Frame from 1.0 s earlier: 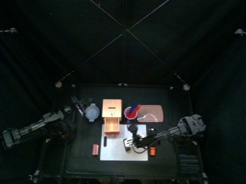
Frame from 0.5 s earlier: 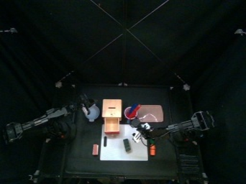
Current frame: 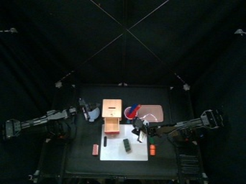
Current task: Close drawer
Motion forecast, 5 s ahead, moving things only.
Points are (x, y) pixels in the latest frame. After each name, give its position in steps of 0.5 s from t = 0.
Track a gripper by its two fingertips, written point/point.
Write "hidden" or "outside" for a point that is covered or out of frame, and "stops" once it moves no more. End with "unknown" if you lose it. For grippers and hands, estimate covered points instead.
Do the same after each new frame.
left gripper: (100, 105)/(100, 104) (101, 109)/(101, 108) stops

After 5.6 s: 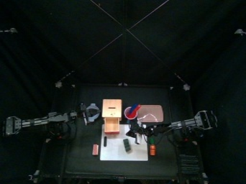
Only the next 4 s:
wooden drawer with red front: (112, 126) (112, 126) (112, 126) (112, 126) (112, 126) (112, 124) (112, 122) (111, 119) (111, 114)
left gripper: (100, 112)/(100, 111) (103, 105)/(103, 104) (107, 100)/(106, 99) (115, 99)/(114, 98) (113, 100)/(113, 99) stops
right gripper: (126, 135)/(126, 134) (122, 139)/(122, 138) (118, 142)/(118, 141) (117, 144)/(117, 143) (115, 143)/(115, 142) (114, 138)/(114, 137) (112, 134)/(112, 133) (111, 129)/(111, 128) (110, 124)/(110, 123)

